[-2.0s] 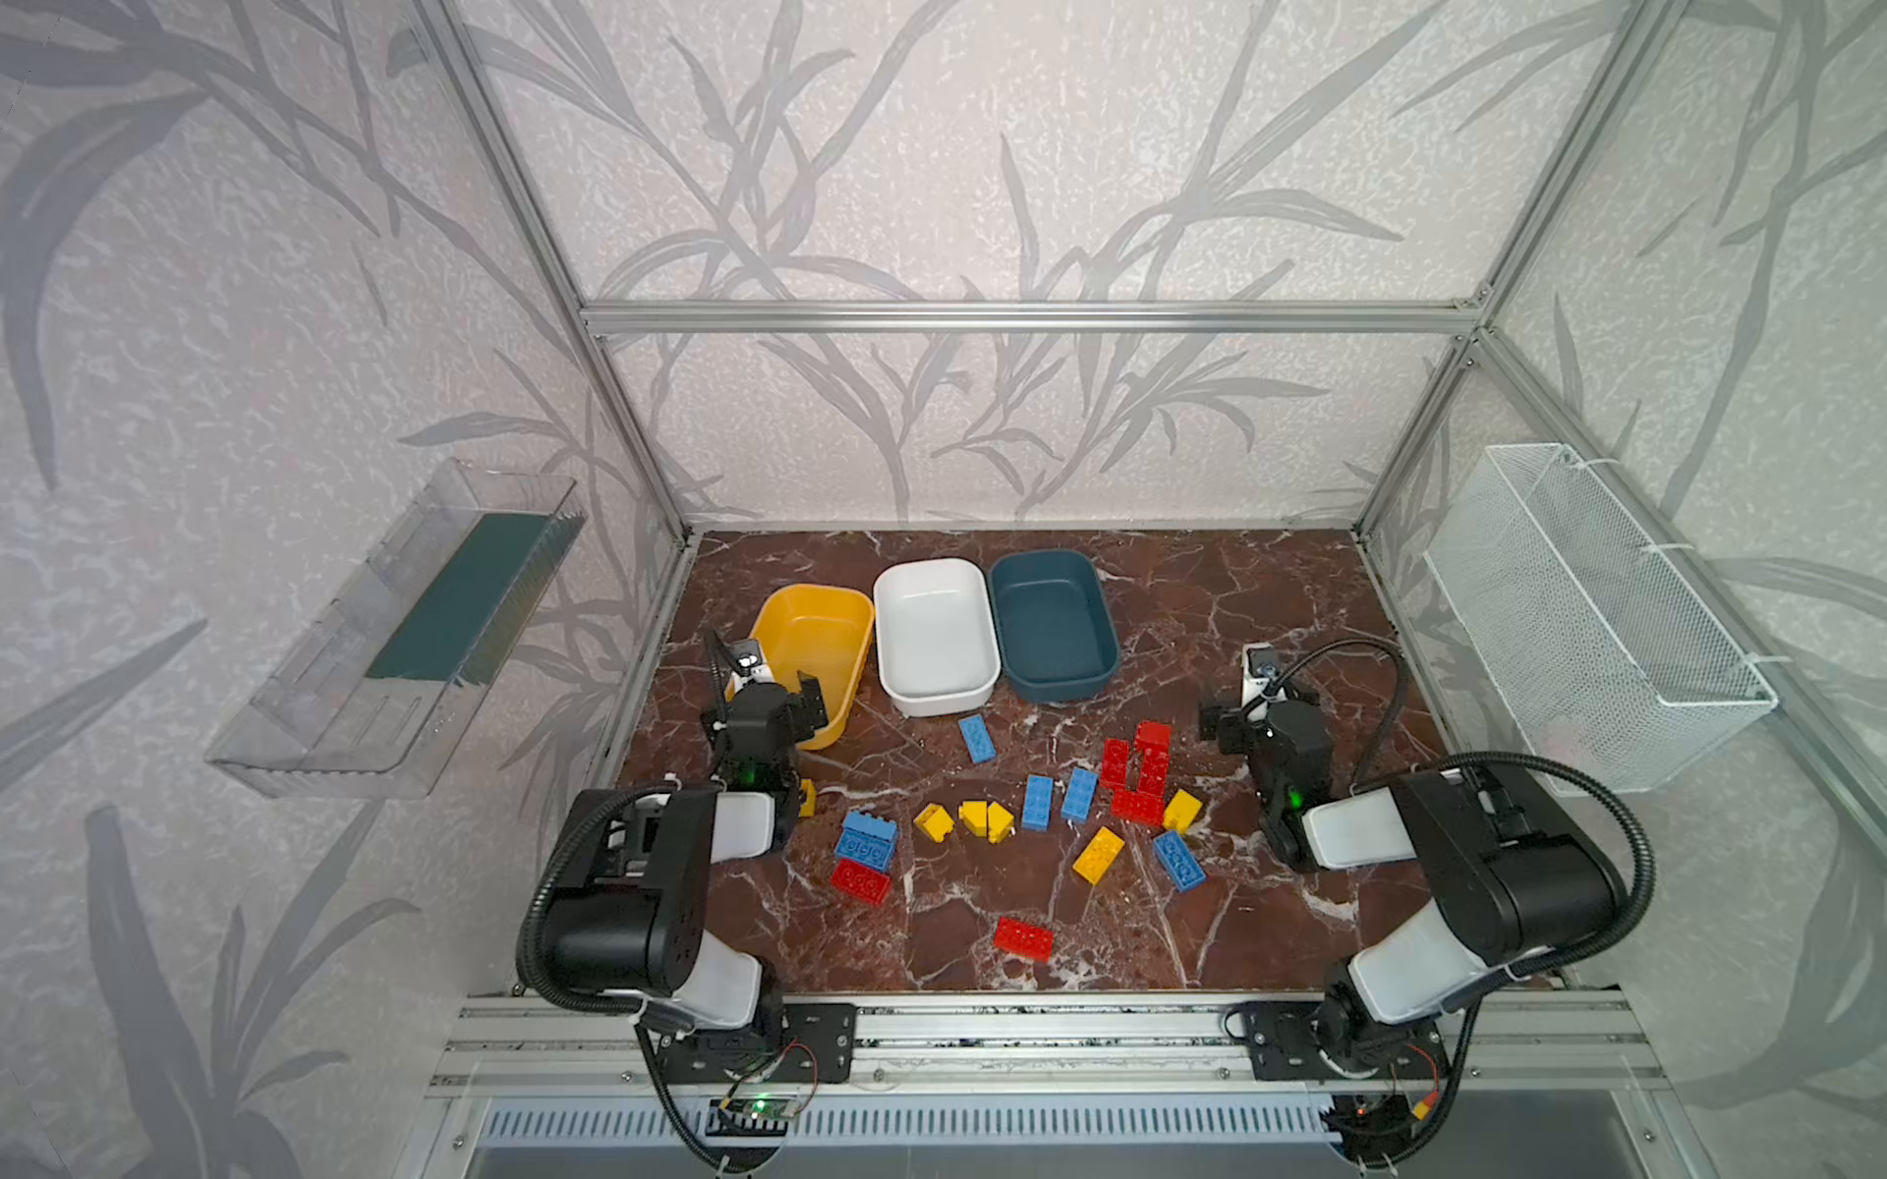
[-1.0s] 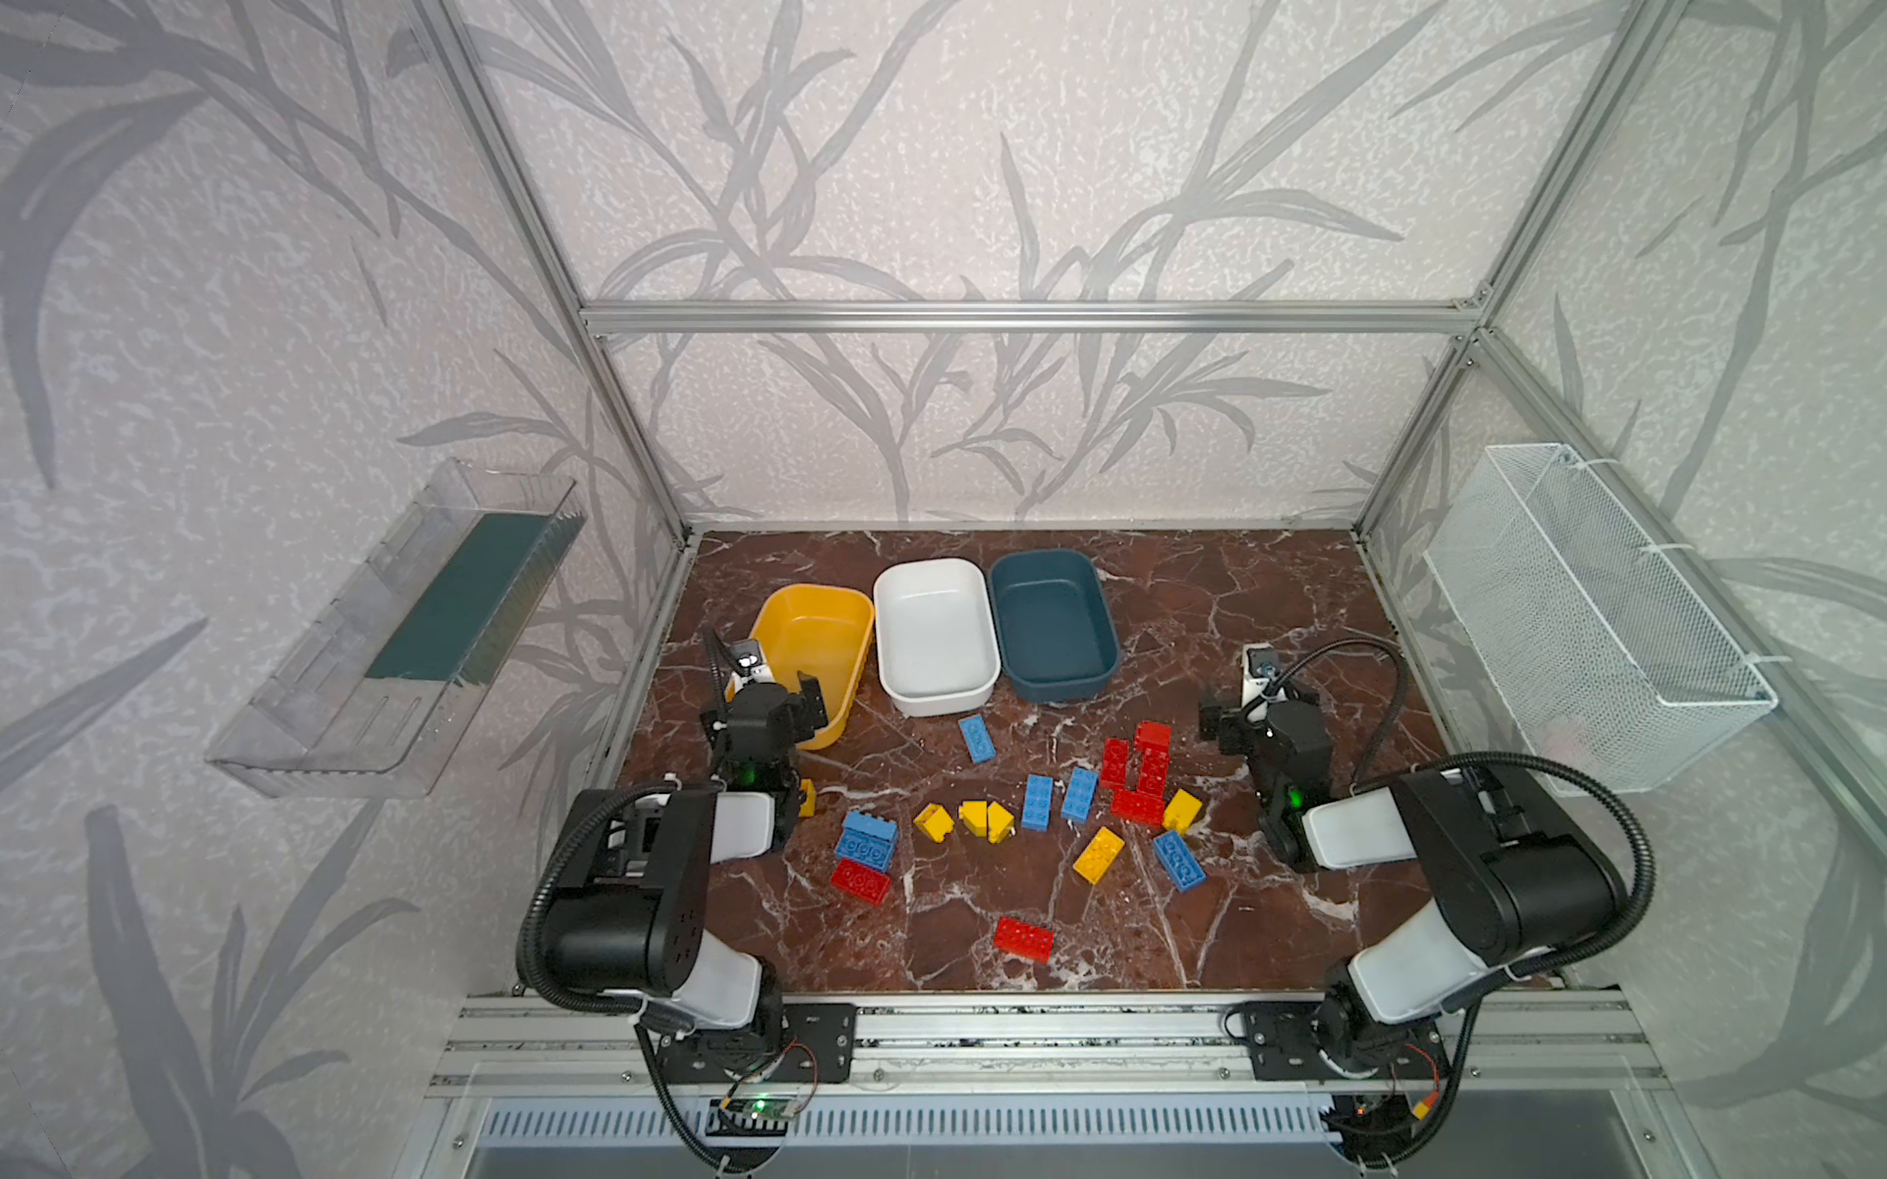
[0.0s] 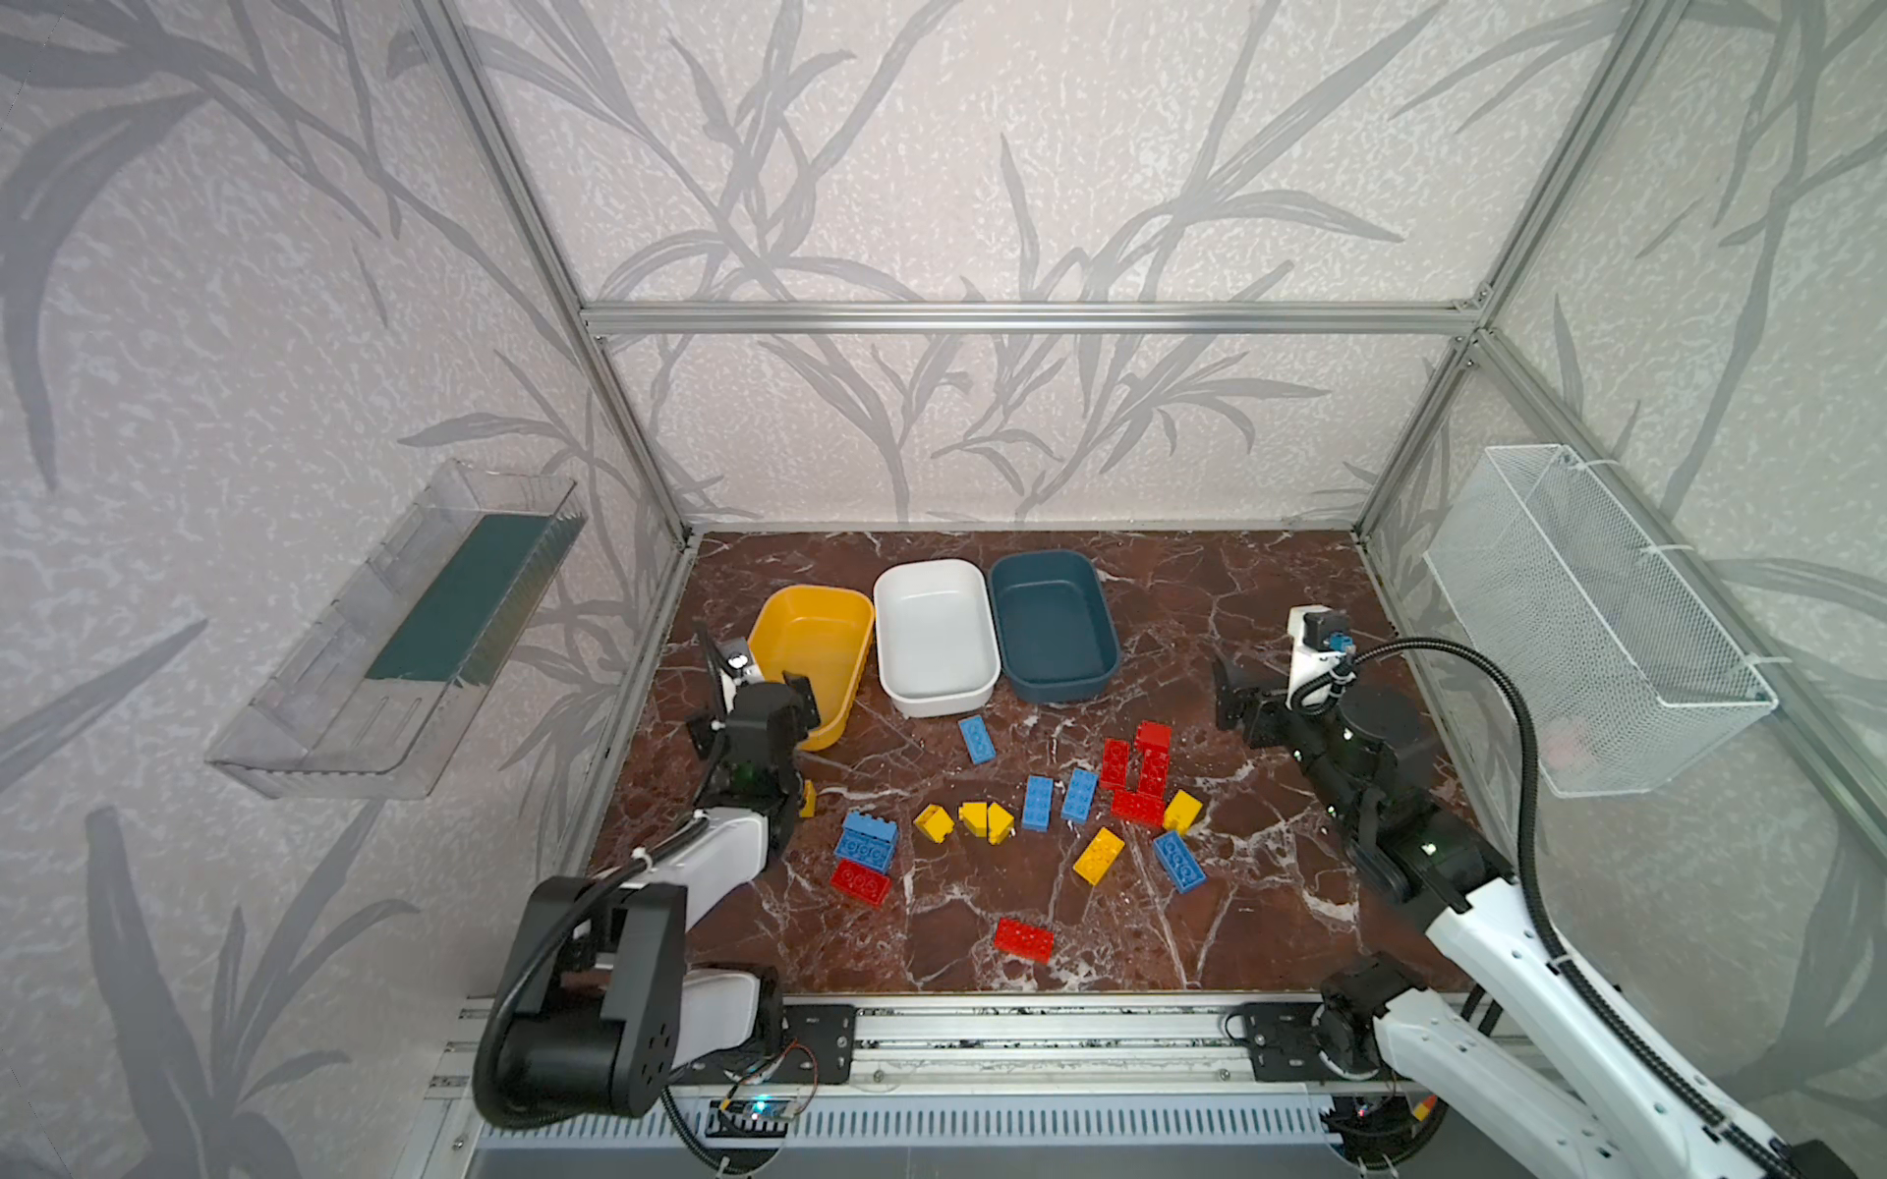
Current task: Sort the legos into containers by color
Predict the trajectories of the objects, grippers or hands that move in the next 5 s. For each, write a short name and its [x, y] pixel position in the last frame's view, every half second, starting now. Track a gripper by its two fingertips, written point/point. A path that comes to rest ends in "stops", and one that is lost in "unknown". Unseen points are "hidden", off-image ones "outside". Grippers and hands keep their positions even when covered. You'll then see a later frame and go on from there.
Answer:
small red square brick: [1153, 737] [1153, 737] [1153, 737] [1153, 737] hidden hidden hidden [1035, 637] [1025, 627] stops
robot's left gripper: [705, 700]/[781, 676] [728, 651]/[808, 624] [662, 734]/[741, 684] [714, 741]/[792, 705] [735, 739]/[808, 709] [743, 740]/[821, 709] [765, 744]/[840, 715] [780, 749]/[854, 721] [817, 781]/[898, 771] [816, 864]/[898, 854] [826, 867]/[904, 859]
robot's right gripper: [1213, 656]/[1292, 647] [1178, 715]/[1246, 713] [1148, 717]/[1214, 725] [1128, 721]/[1183, 731] [1130, 730]/[1160, 736] [1115, 698]/[1146, 698] [1052, 598]/[1082, 596] [1014, 604]/[1058, 600] [1043, 642]/[1098, 634] [1101, 753]/[1151, 741] [1107, 769]/[1151, 756]

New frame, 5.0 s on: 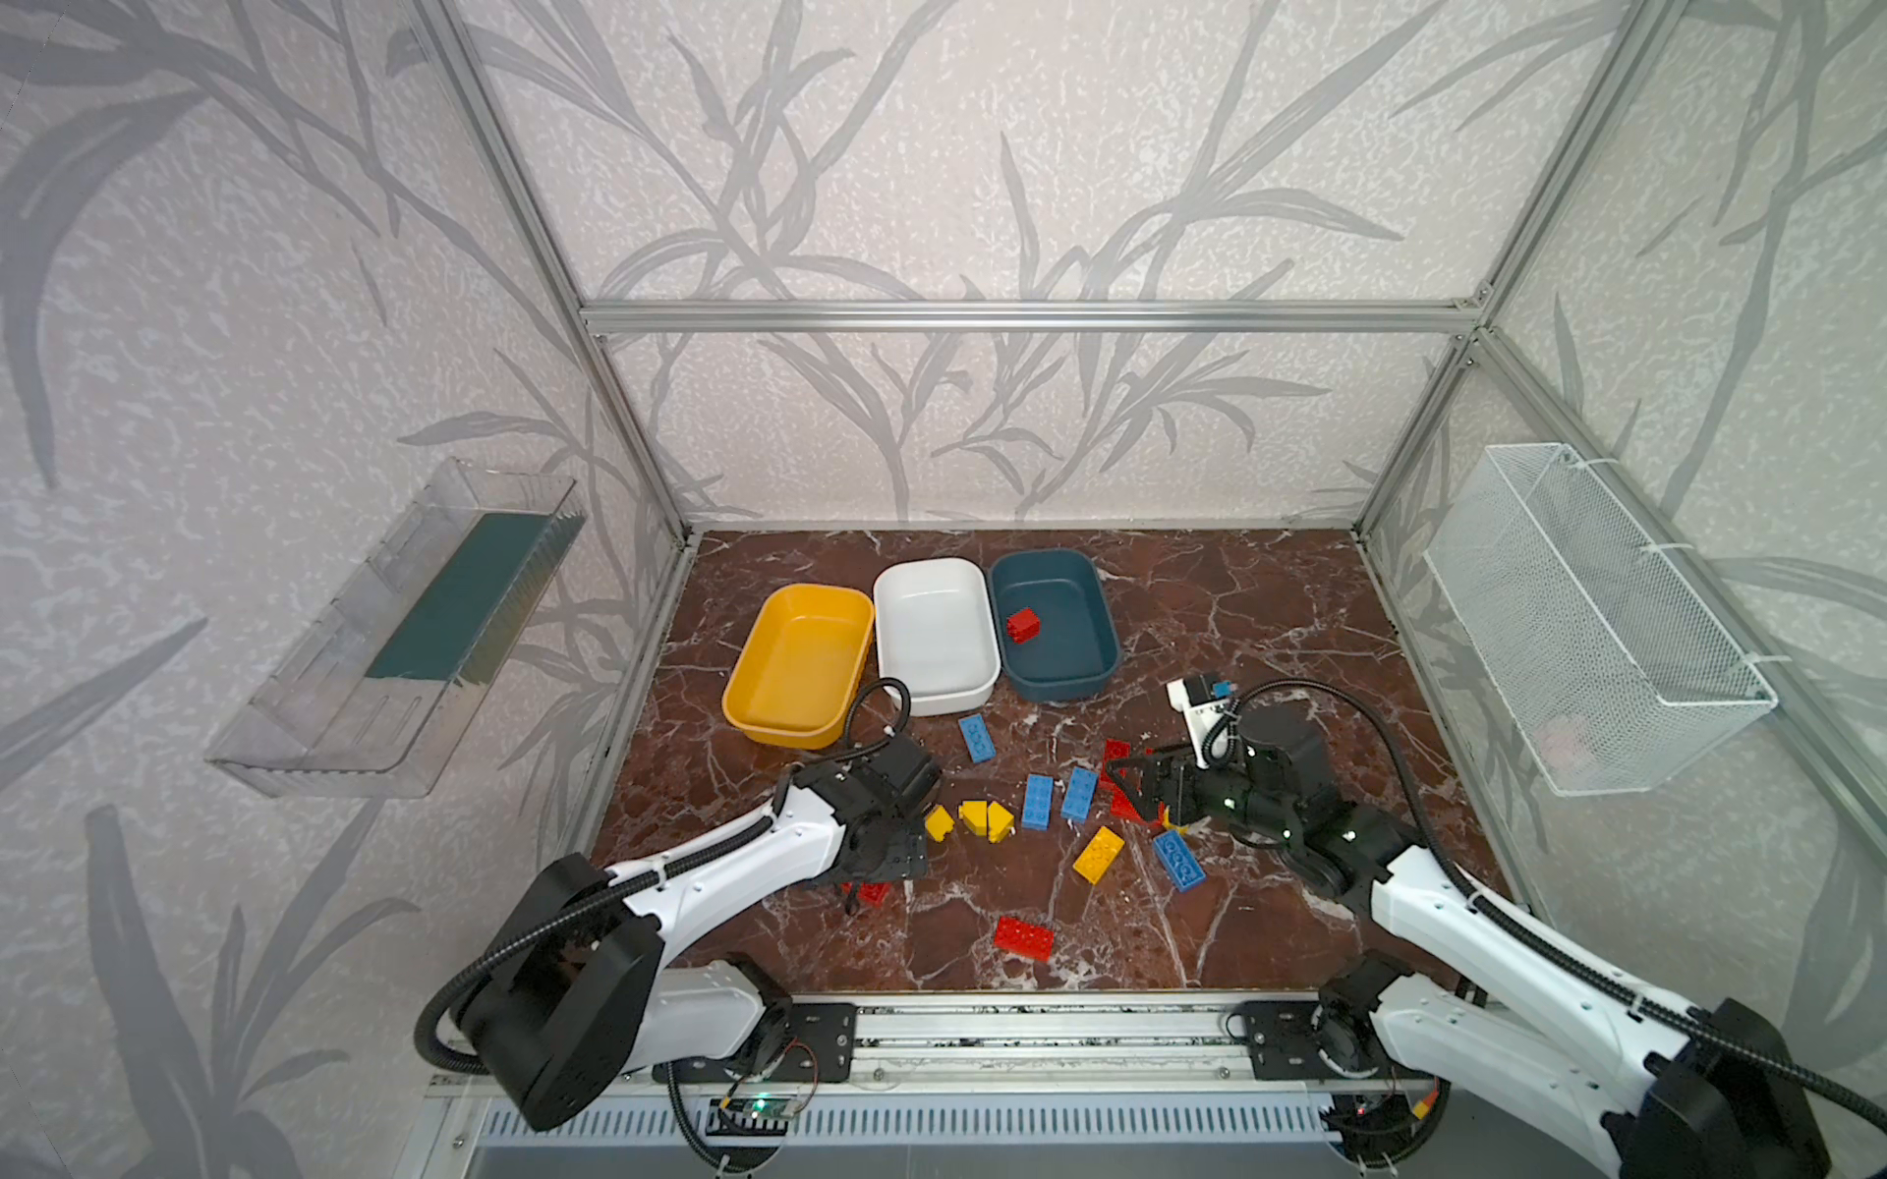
long red brick: [864, 884] [873, 890] hidden hidden hidden hidden [1047, 639] [1048, 646] stops
robot's left gripper: [826, 867]/[904, 859] [840, 872]/[910, 866] [857, 887]/[915, 881] [873, 865]/[924, 860] [986, 693]/[1037, 695] [1032, 613]/[1077, 615] [1021, 611]/[1085, 613] [982, 597]/[1059, 596] [888, 680]/[971, 682] [814, 731]/[901, 735] [810, 730]/[897, 734]
robot's right gripper: [1107, 769]/[1151, 756] [1105, 769]/[1149, 756] [1105, 770]/[1149, 757] [1106, 770]/[1150, 759] [1127, 767]/[1173, 760] [1135, 762]/[1183, 757] [1136, 768]/[1185, 763] [1086, 822]/[1135, 789] [1048, 912]/[1082, 852] [1012, 955]/[1030, 904] [1014, 960]/[1028, 921]

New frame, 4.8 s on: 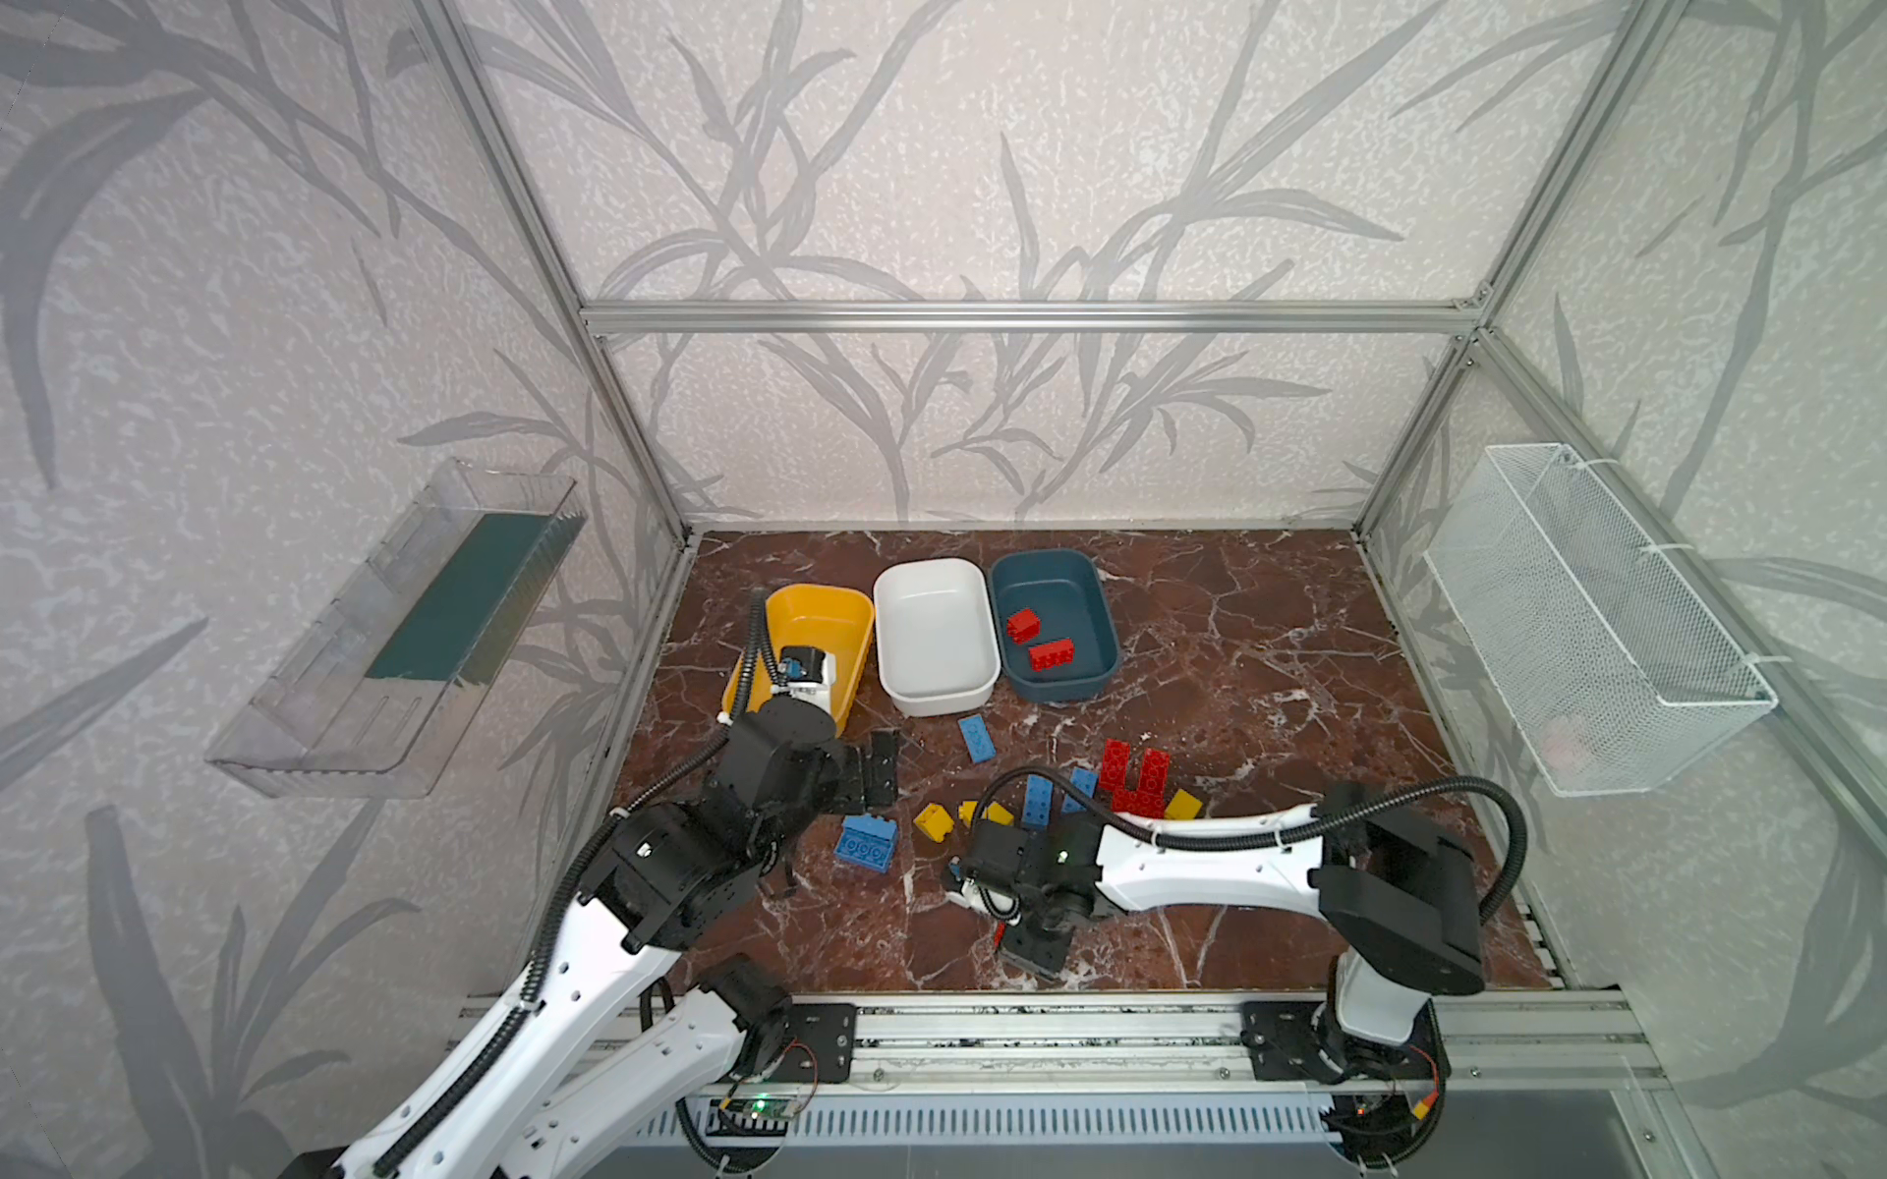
robot's left gripper: [810, 731]/[897, 735] [808, 730]/[895, 734] [773, 732]/[863, 730] [769, 736]/[859, 731] [775, 738]/[865, 734] [810, 743]/[896, 748] [905, 718]/[985, 735] [1030, 716]/[1098, 736] [1087, 732]/[1136, 749] [1095, 749]/[1127, 760] [1101, 752]/[1122, 759]
robot's right gripper: [1019, 968]/[1035, 921] [1018, 949]/[1028, 922] [1009, 811]/[1026, 790] [1022, 652]/[1043, 644] [1034, 629]/[1072, 621] [1044, 635]/[1092, 624] [1126, 704]/[1179, 696] [1184, 779]/[1233, 784] [1207, 776]/[1253, 782] stops

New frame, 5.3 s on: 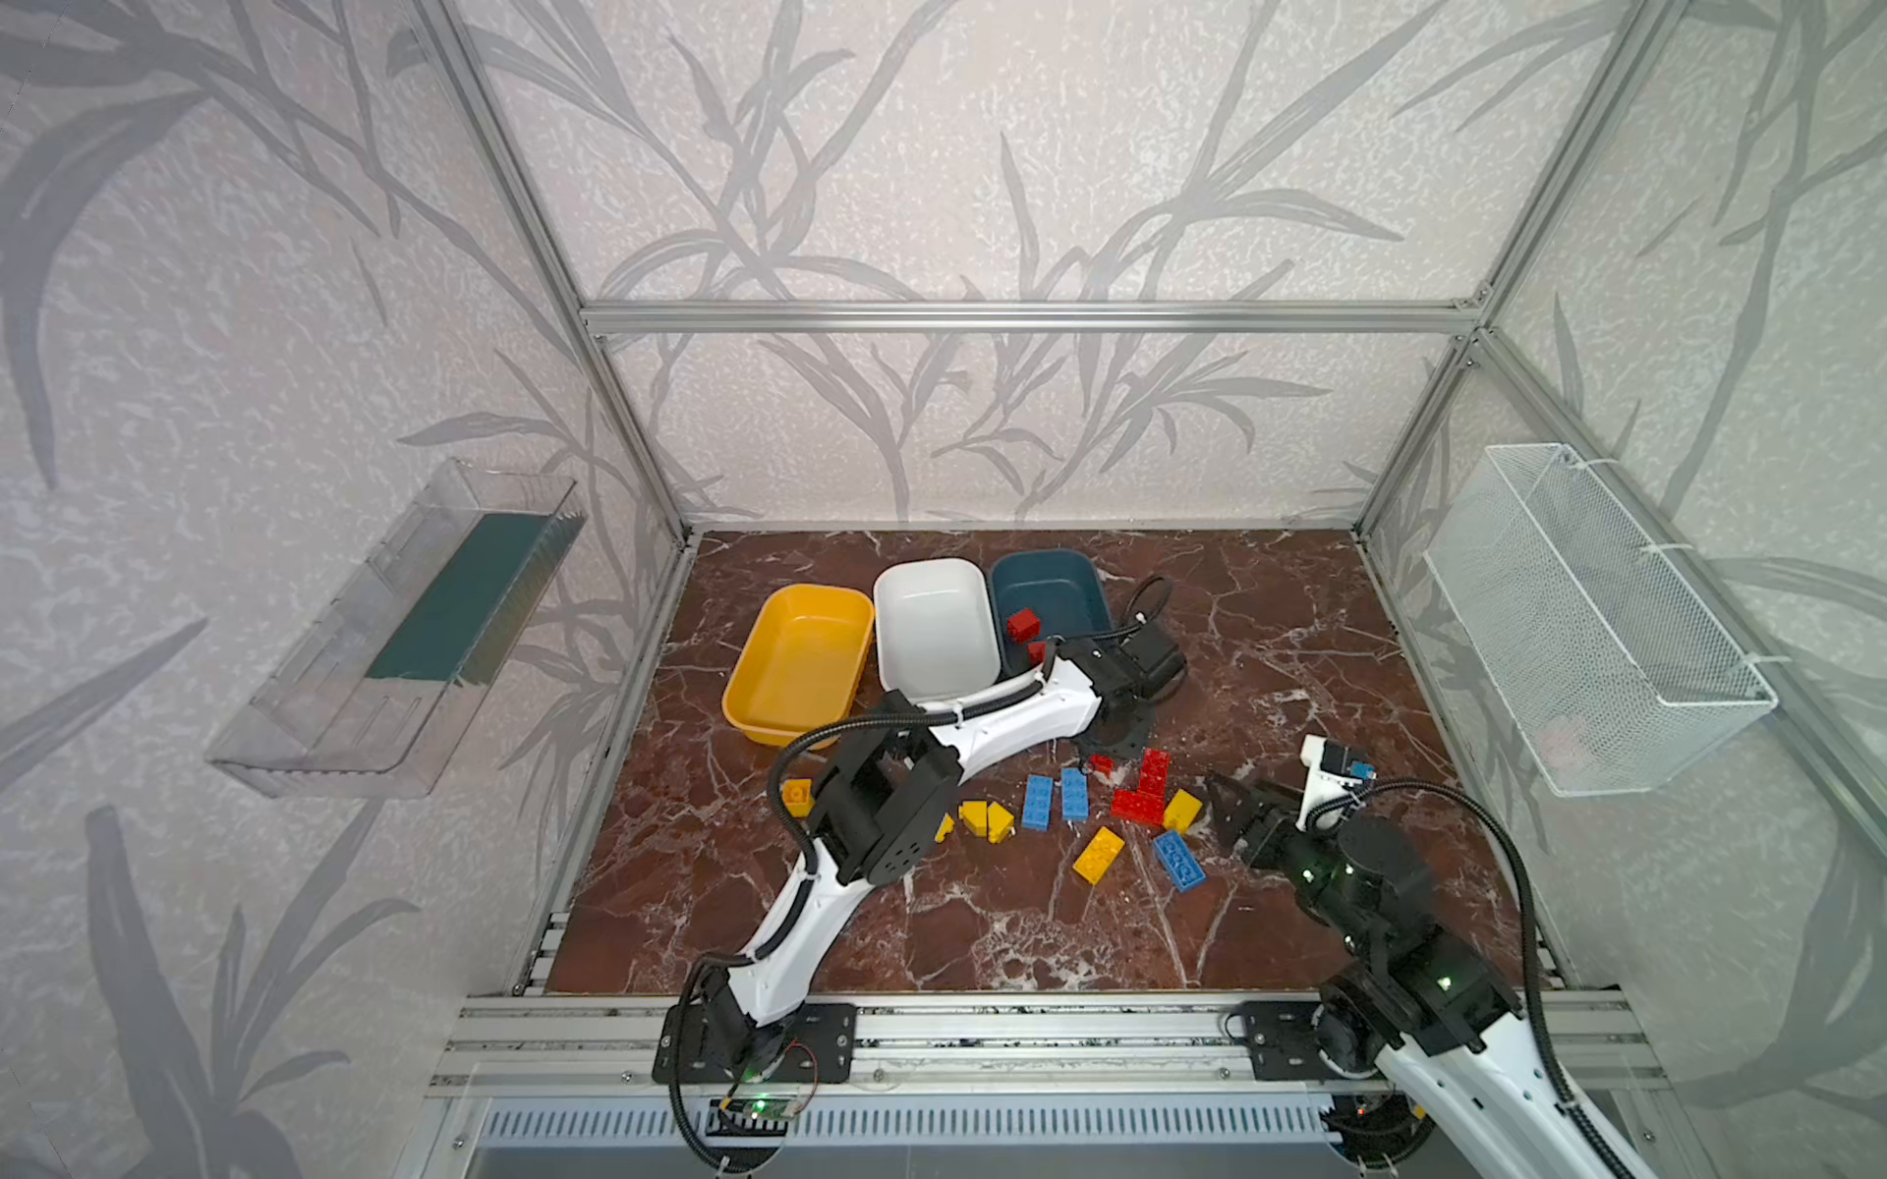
long red brick: [1106, 755] [1071, 657] [1047, 632] stops
robot's left gripper: [1101, 734]/[1122, 742] [1073, 628]/[1095, 632] [1036, 616]/[1063, 618] [1021, 609]/[1071, 614] [969, 604]/[1036, 607] [862, 681]/[950, 687] [842, 741]/[926, 754] stops
robot's right gripper: [1210, 776]/[1255, 783] [1208, 777]/[1254, 785] [1206, 778]/[1253, 785] [1202, 782]/[1250, 794] [1176, 754]/[1234, 768] [1144, 747]/[1204, 760] [1135, 750]/[1186, 763] [1133, 763]/[1169, 773] [1129, 760]/[1153, 766] [1085, 707]/[1108, 707] [1019, 620]/[1042, 617]

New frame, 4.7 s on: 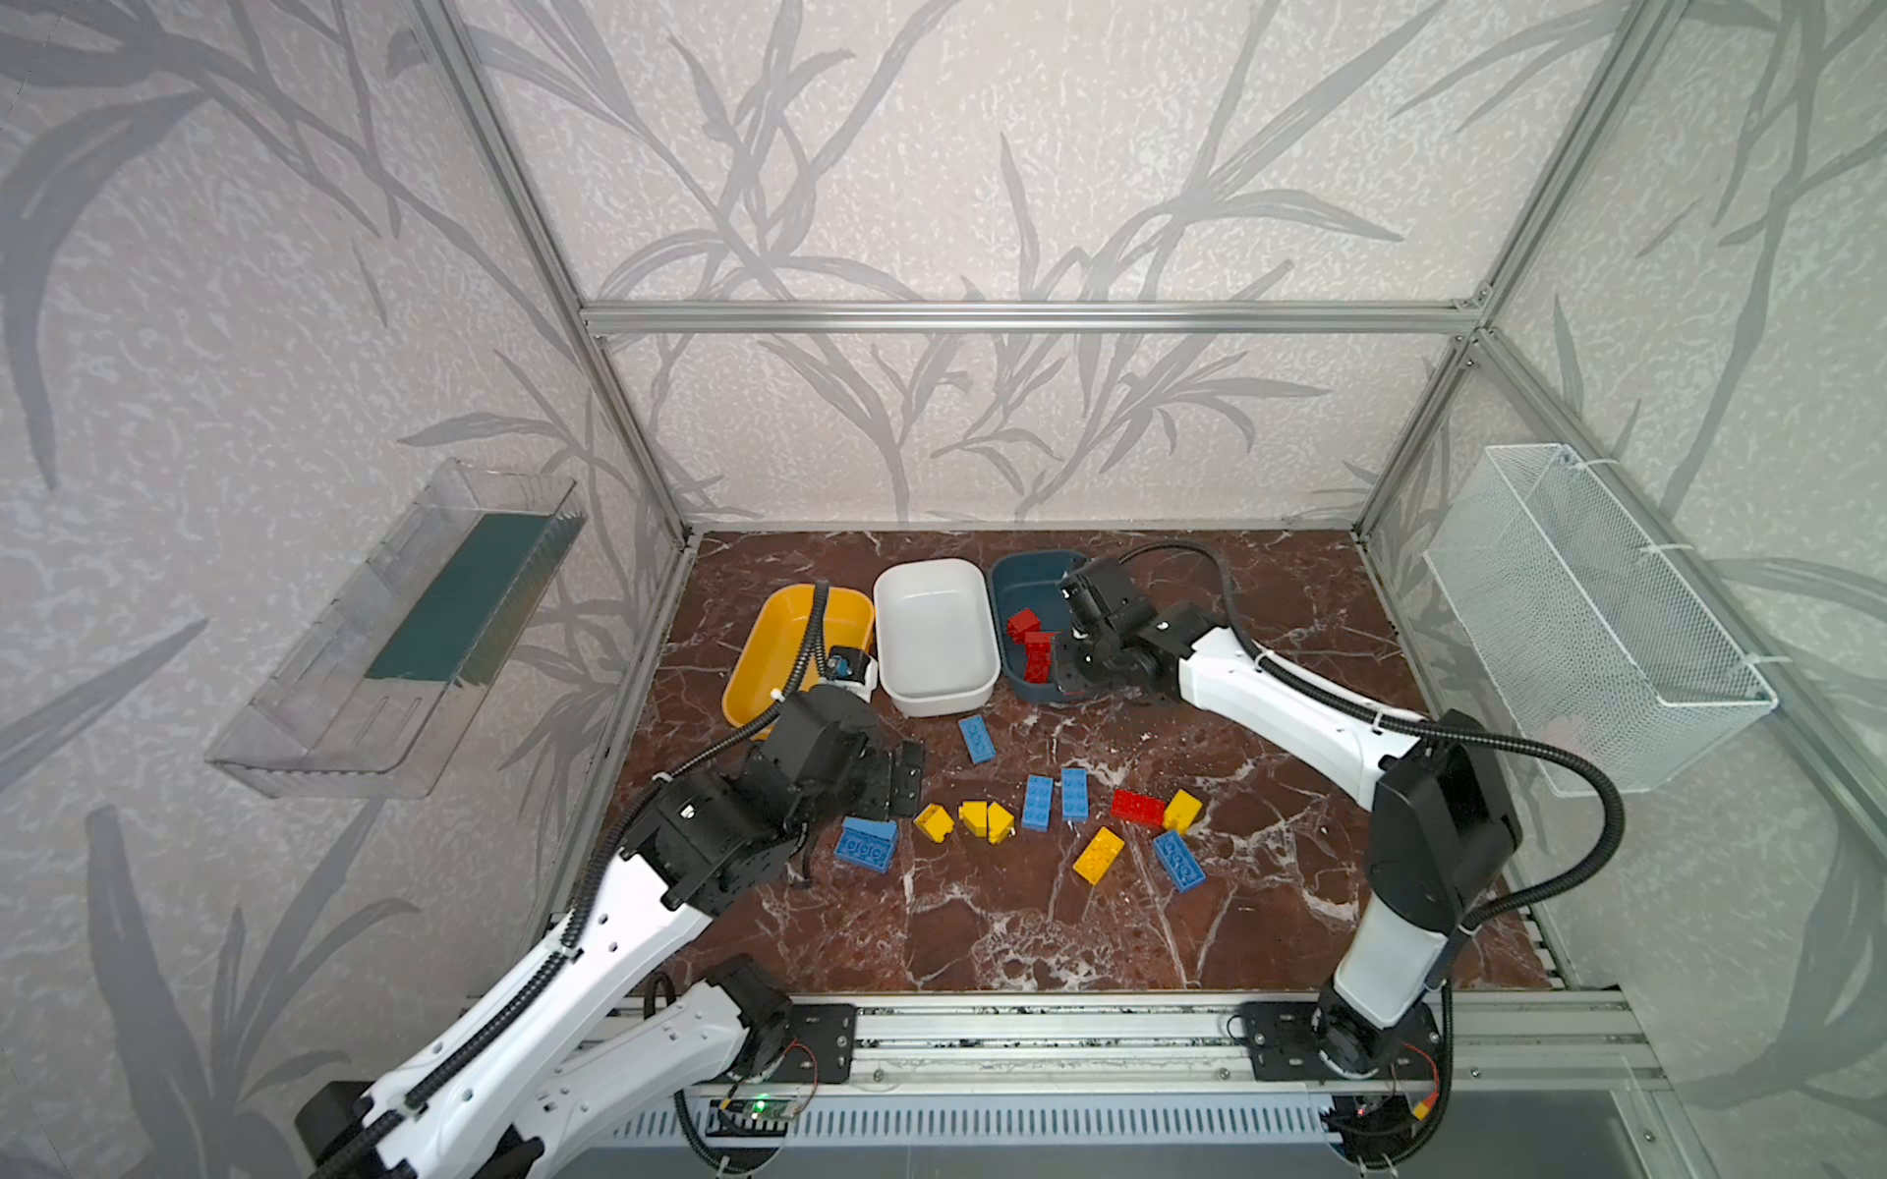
long red brick: [1138, 805] [1138, 805] [1138, 805] [1138, 805] [1138, 805] [1138, 805] [1138, 805] [1138, 805] [1138, 805] [1107, 748] [1068, 677]
robot's left gripper: [838, 740]/[922, 754] [839, 740]/[923, 756] [844, 741]/[928, 759] [878, 756]/[957, 780] [976, 758]/[1036, 799] [1076, 779]/[1109, 841] [1124, 777]/[1138, 840] [1138, 789]/[1146, 839] [1147, 801]/[1150, 822] [1132, 746]/[1137, 767] [1075, 608]/[1092, 619]
robot's right gripper: [1058, 663]/[1081, 661] [1021, 623]/[1042, 621] [1022, 626]/[1063, 624] [1078, 656]/[1126, 657] [1175, 702]/[1211, 721] [1243, 686]/[1259, 719] [1257, 689]/[1267, 726] stops

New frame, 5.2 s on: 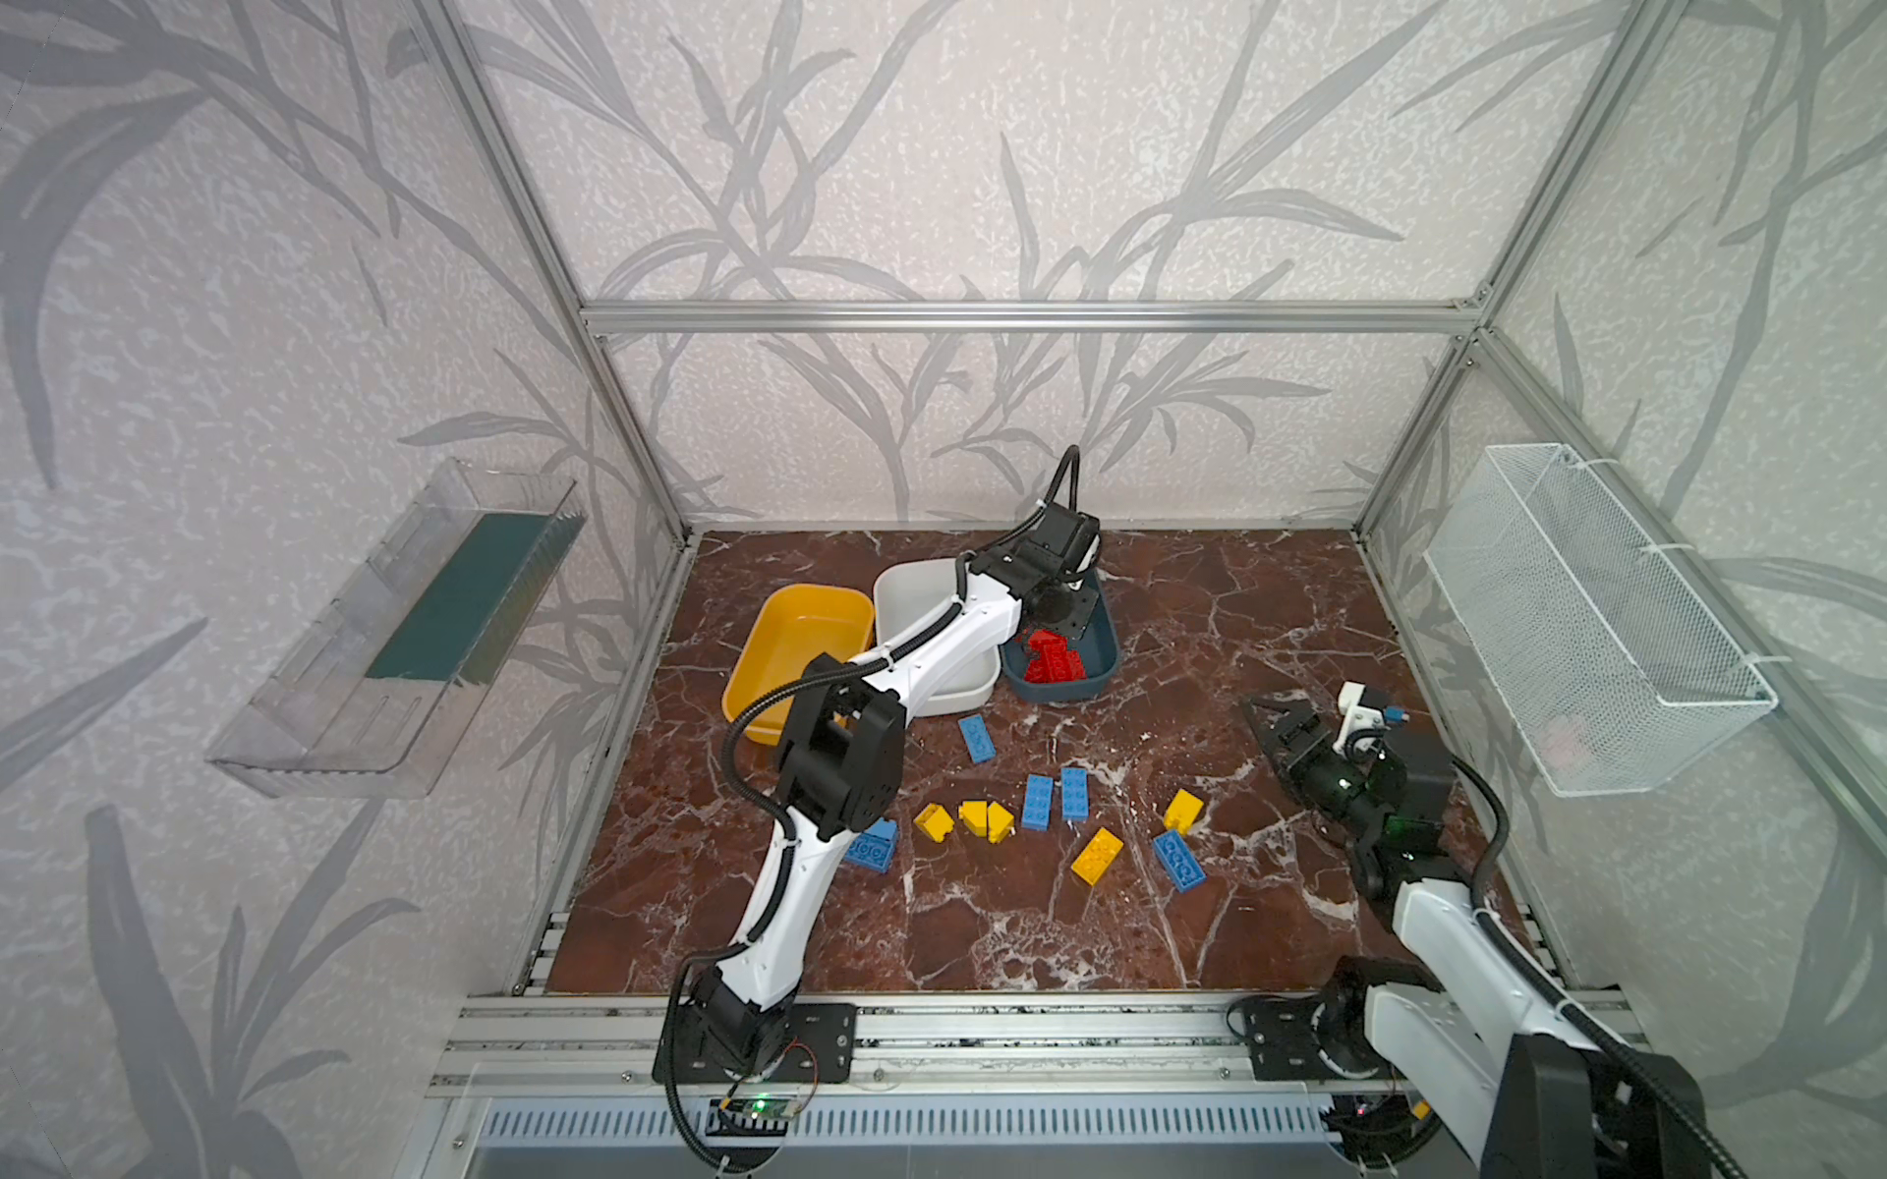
small yellow brick: [1182, 811] [1182, 811] [1182, 811] [1182, 811] [1182, 811] hidden [1100, 713] [1020, 662] [951, 655] [936, 676] [935, 681]
robot's left gripper: [1060, 600]/[1078, 607] [1012, 595]/[1076, 614] [944, 571]/[1025, 579] [808, 657]/[897, 644] [787, 734]/[876, 733] [791, 735]/[878, 738] [780, 735]/[869, 737] [742, 739]/[835, 735] stops
robot's right gripper: [1241, 702]/[1258, 737] [1208, 704]/[1245, 731] [1174, 740]/[1229, 760] [1179, 784]/[1237, 814] [1163, 791]/[1213, 821] [1171, 803]/[1194, 815] [1138, 756]/[1163, 762] [1004, 653]/[1026, 651] [930, 649]/[949, 647] [919, 649]/[961, 644] [994, 710]/[1039, 696]

